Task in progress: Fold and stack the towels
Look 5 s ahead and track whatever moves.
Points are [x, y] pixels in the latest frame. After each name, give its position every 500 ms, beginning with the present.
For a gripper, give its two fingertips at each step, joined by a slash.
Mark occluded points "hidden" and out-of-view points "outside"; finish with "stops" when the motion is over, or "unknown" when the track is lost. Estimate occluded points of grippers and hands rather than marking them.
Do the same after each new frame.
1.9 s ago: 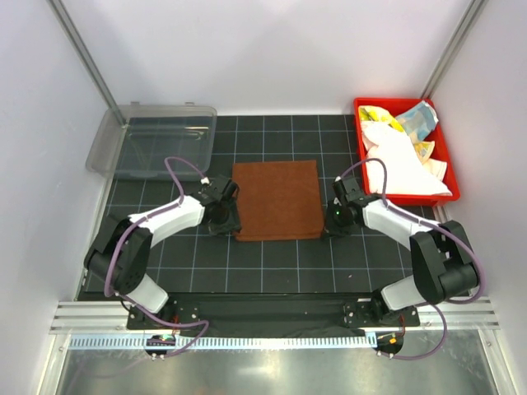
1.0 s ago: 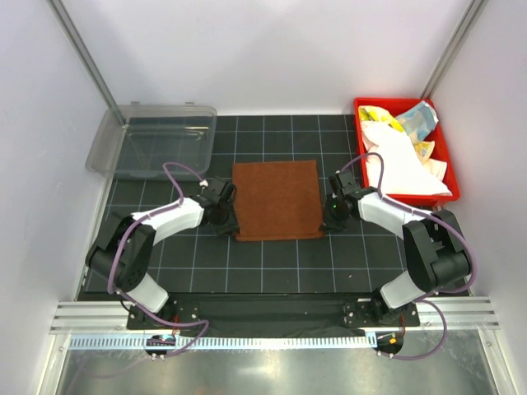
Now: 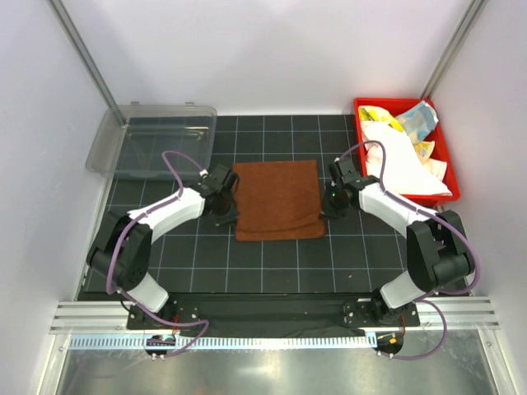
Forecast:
brown towel: [278, 200] [280, 205] [282, 213] [281, 218] [281, 220] [281, 220] [281, 220] [281, 219] [281, 216] [281, 214] [281, 211]
robot's left gripper: [235, 223]/[235, 223] [236, 243]/[236, 243] [236, 240]/[236, 240] [232, 255]/[232, 255] [234, 256]/[239, 254] [226, 187]/[244, 185] [229, 178]/[242, 180] [236, 183]/[246, 186] [233, 184]/[241, 187] [237, 183]/[237, 183] [238, 176]/[238, 176]
robot's right gripper: [321, 218]/[321, 218] [330, 236]/[330, 236] [330, 235]/[330, 235] [333, 248]/[333, 248] [330, 249]/[338, 253] [307, 186]/[324, 187] [308, 179]/[321, 177] [312, 180]/[320, 178] [313, 179]/[318, 177] [316, 175]/[316, 175] [320, 173]/[320, 173]

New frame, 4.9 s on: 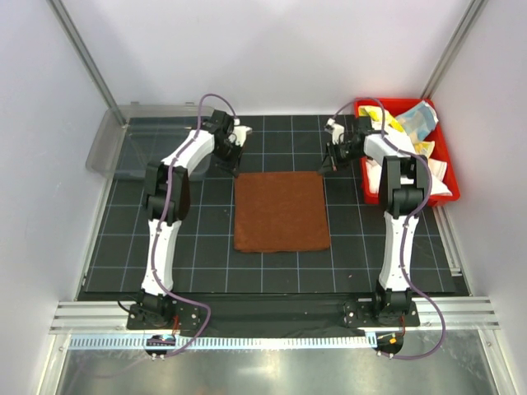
robot's left gripper: [238, 176]/[238, 176] [234, 167]/[234, 167] [238, 197]/[238, 197] [236, 200]/[236, 200] [236, 210]/[236, 210] [237, 214]/[237, 214] [222, 225]/[232, 230] [234, 218]/[249, 221] [235, 239]/[251, 238] [225, 226]/[243, 221] [229, 225]/[245, 219]
robot's right gripper: [319, 173]/[319, 173] [327, 157]/[327, 157] [335, 183]/[335, 183] [336, 195]/[336, 195] [335, 208]/[335, 208] [336, 209]/[336, 209] [339, 217]/[346, 220] [316, 219]/[322, 221] [318, 227]/[323, 229] [321, 233]/[327, 234] [322, 227]/[332, 230]

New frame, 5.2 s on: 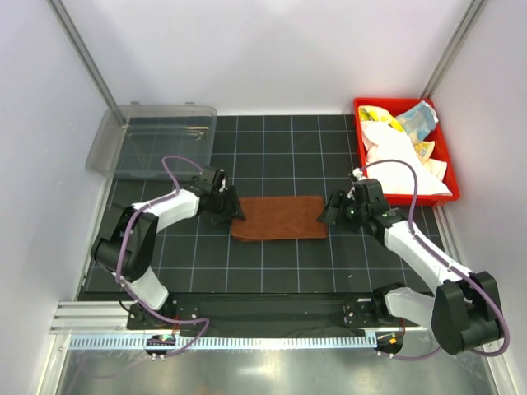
brown towel: [280, 218] [282, 218] [258, 189] [223, 159] [199, 151] [183, 152] [166, 153] [161, 153] stops
robot's left gripper: [231, 224]/[244, 219] [243, 221]/[244, 220] [232, 163]/[232, 163] [192, 141]/[193, 141] [159, 136]/[159, 136] [139, 151]/[139, 151] [119, 152]/[132, 147] [124, 152]/[128, 151] [123, 162]/[126, 161] [131, 129]/[151, 121] [195, 181]/[221, 173]
robot's right gripper: [318, 219]/[335, 224] [317, 215]/[337, 221] [314, 213]/[337, 219] [313, 209]/[336, 215] [313, 205]/[337, 211] [313, 207]/[337, 212] [313, 207]/[337, 212] [313, 207]/[336, 212] [312, 208]/[336, 213] [323, 160]/[349, 168] [380, 136]/[404, 148]

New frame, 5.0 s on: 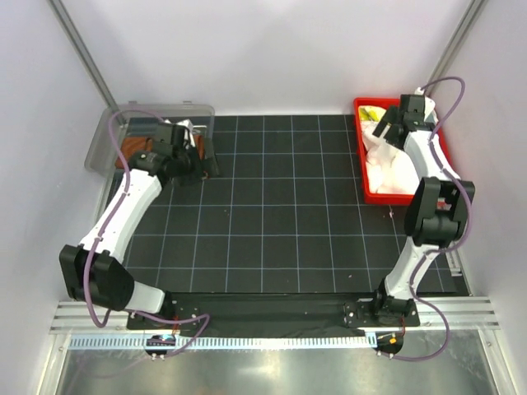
white towel: [399, 164] [398, 162] [366, 188] [334, 215] [302, 241] [301, 242] [301, 242] [301, 242] [300, 242] [298, 239] [295, 222]
robot's left gripper: [195, 182]/[221, 173] [198, 186]/[224, 179] [195, 184]/[221, 175] [189, 186]/[215, 177] [215, 183]/[238, 178] [262, 180]/[281, 181] [256, 183]/[276, 186] [264, 179]/[279, 180] [278, 182]/[279, 182] [263, 180]/[264, 180] [246, 200]/[247, 200]
robot's right gripper: [380, 136]/[404, 148] [392, 143]/[397, 145] [336, 126]/[340, 127] [289, 254]/[294, 254] [269, 241]/[291, 238] [354, 203]/[371, 215] [372, 211]/[385, 225] [370, 206]/[379, 218] [369, 208]/[372, 211] [356, 195]/[357, 196] [354, 194]/[355, 195]

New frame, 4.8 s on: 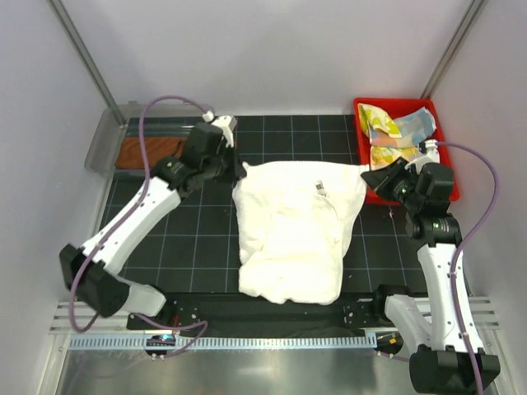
white towel: [296, 230] [294, 206] [299, 199] [308, 204] [317, 210] [307, 178] [288, 165] [283, 150] [285, 177] [286, 189] [286, 193]
robot's left gripper: [246, 173]/[246, 173] [243, 196]/[244, 196] [202, 56]/[203, 56] [197, 114]/[198, 114] [153, 124]/[153, 124] [194, 66]/[194, 66] [232, 49]/[232, 49] [221, 73]/[221, 73] [228, 124]/[228, 124] [232, 158]/[233, 158] [234, 176]/[234, 176]
robot's right gripper: [364, 175]/[365, 175] [350, 195]/[351, 195] [403, 31]/[404, 31] [406, 102]/[407, 102] [497, 146]/[498, 143] [441, 38]/[442, 38] [349, 43]/[350, 44] [331, 57]/[331, 57] [333, 118]/[334, 119] [335, 143]/[336, 143] [337, 162]/[338, 162]

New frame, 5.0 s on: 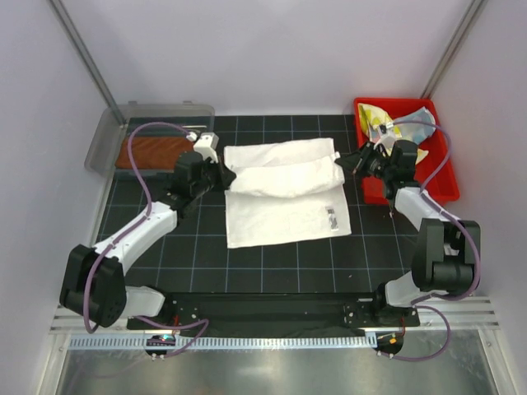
white towel: [286, 193] [287, 195] [287, 197] [286, 199] [286, 199] [286, 199] [286, 201] [285, 204] [286, 208] [288, 212] [289, 216]
robot's left gripper: [234, 174]/[234, 174] [238, 194]/[240, 194] [235, 200]/[235, 200] [235, 204]/[237, 204] [226, 224]/[237, 224] [222, 215]/[242, 214] [224, 205]/[245, 204] [238, 213]/[244, 213] [230, 245]/[237, 244] [212, 239]/[229, 236] [243, 222]/[256, 220]
robot's right gripper: [337, 161]/[338, 161] [337, 179]/[337, 179] [338, 188]/[338, 189] [338, 193]/[339, 194] [346, 207]/[352, 210] [346, 188]/[355, 193] [328, 185]/[338, 189] [332, 194]/[333, 195] [342, 225]/[343, 225] [333, 227]/[339, 230] [336, 212]/[342, 215]

